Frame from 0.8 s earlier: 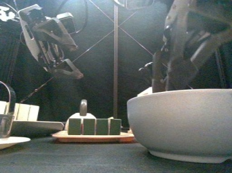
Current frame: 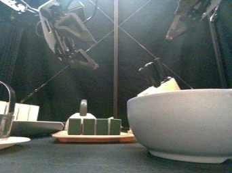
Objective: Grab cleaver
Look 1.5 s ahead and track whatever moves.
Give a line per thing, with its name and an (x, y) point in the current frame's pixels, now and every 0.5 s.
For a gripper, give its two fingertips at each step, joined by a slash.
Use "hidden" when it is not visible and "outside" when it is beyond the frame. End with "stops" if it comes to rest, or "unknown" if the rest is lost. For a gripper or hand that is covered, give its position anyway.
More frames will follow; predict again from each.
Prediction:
left gripper: (95, 43)/(98, 67) (123, 53)/(119, 72) (142, 64)/(134, 77) (147, 74)/(140, 81)
right gripper: (177, 13)/(167, 38) (178, 46)/(174, 63) (180, 66)/(180, 79) (182, 69)/(182, 82)

